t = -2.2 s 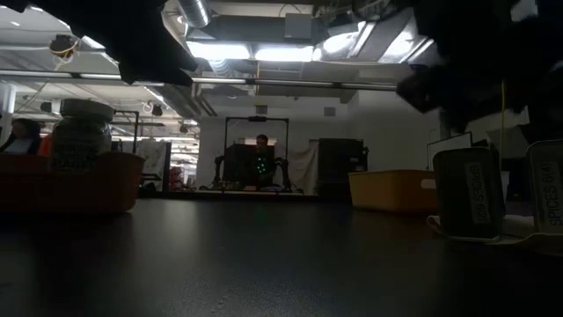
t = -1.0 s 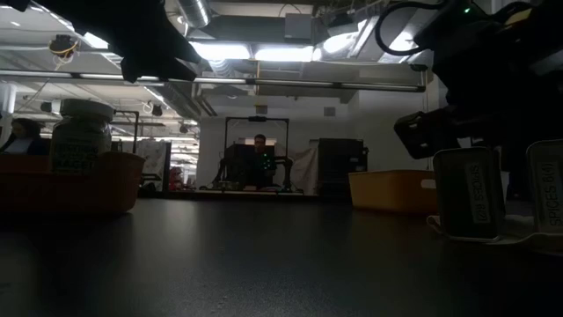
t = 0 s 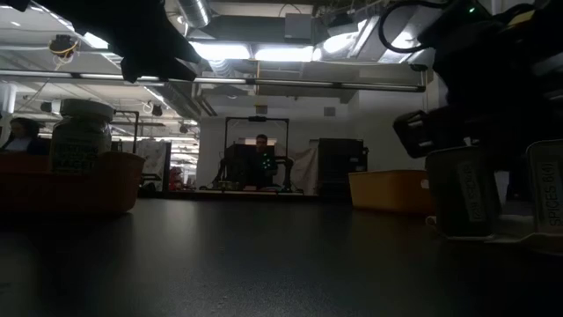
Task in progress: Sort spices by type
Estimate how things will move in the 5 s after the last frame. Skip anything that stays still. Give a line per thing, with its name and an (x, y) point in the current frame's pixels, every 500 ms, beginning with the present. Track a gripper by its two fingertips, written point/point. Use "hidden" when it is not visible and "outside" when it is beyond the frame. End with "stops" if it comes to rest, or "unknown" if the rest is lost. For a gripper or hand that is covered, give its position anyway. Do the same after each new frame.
spice tin labeled SPICES 6(2): (464, 193) (458, 188) (420, 145) (395, 127) (391, 149) (387, 170) (384, 183) stops
robot's right gripper: (462, 190)/(431, 191) (457, 171)/(429, 174) (414, 103)/(397, 102) (401, 119)/(393, 116) (398, 154)/(391, 150) (398, 171)/(390, 166) (393, 172)/(382, 165) (410, 170)/(397, 163) (421, 139)/(410, 137) (473, 140)/(450, 148) (541, 182)/(494, 188)

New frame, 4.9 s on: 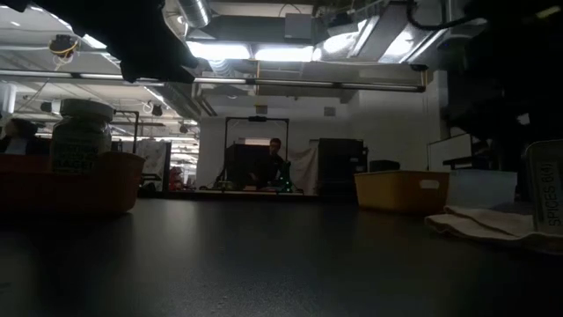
robot's right gripper: (534, 180)/(490, 187) (557, 192)/(498, 196) (557, 202)/(497, 204) (550, 203)/(494, 204) (554, 211)/(490, 211) outside/(497, 216) outside/(488, 210) outside/(494, 218) outside/(488, 212) (559, 215)/(503, 212) (561, 217)/(489, 214)

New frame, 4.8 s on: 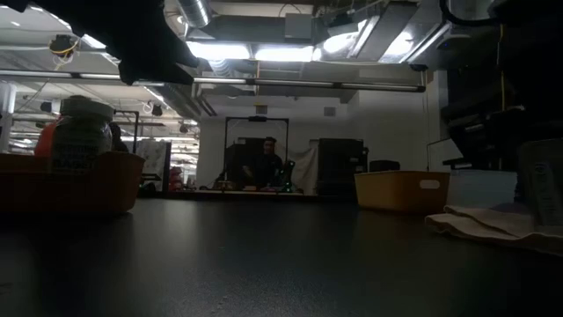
spice tin labeled SPICES 6(2): (384, 183) (384, 183) (384, 183) (384, 183) (384, 183) (384, 183) (384, 183) hidden hidden (360, 183) (360, 183)
spice tin labeled SPICES 6(4): (547, 185) (551, 188) (548, 187) (545, 186) (523, 169) (471, 132) (435, 126) (426, 149) (421, 170) (398, 152) (385, 156)
yellow plastic basket: (402, 192) (402, 192) (402, 192) (402, 192) (402, 192) (402, 192) (402, 192) (398, 188) (390, 181) (373, 189) (370, 190)
robot's right gripper: (559, 216)/(508, 214) outside/(477, 208) outside/(485, 211) (551, 215)/(500, 211) (542, 196)/(499, 194) (482, 116)/(458, 113) (444, 122)/(431, 116) (431, 154)/(417, 148) (424, 170)/(409, 164) (406, 150)/(393, 144) (387, 150)/(374, 144)

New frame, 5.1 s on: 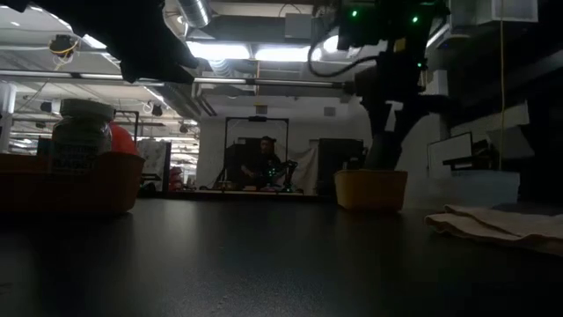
spice tin labeled SPICES 6(4): (383, 158) (381, 174) (372, 181) stops
robot's left gripper: (194, 79)/(197, 67) (194, 79)/(197, 67) (194, 80)/(197, 67) (193, 79)/(196, 67) (220, 66)/(218, 55) (207, 56)/(198, 40) (170, 66)/(154, 48) (153, 72)/(137, 56) (154, 78)/(143, 64) (156, 81)/(147, 71) (156, 88)/(147, 82)
robot's right gripper: (387, 155)/(374, 149) (386, 174)/(372, 168) (381, 176)/(358, 164) (380, 137)/(364, 123) (406, 51)/(396, 53) (434, 76)/(429, 81) (448, 71)/(444, 82) (448, 84)/(445, 93) (428, 101)/(426, 110) (425, 114)/(426, 118) (425, 116)/(426, 120)

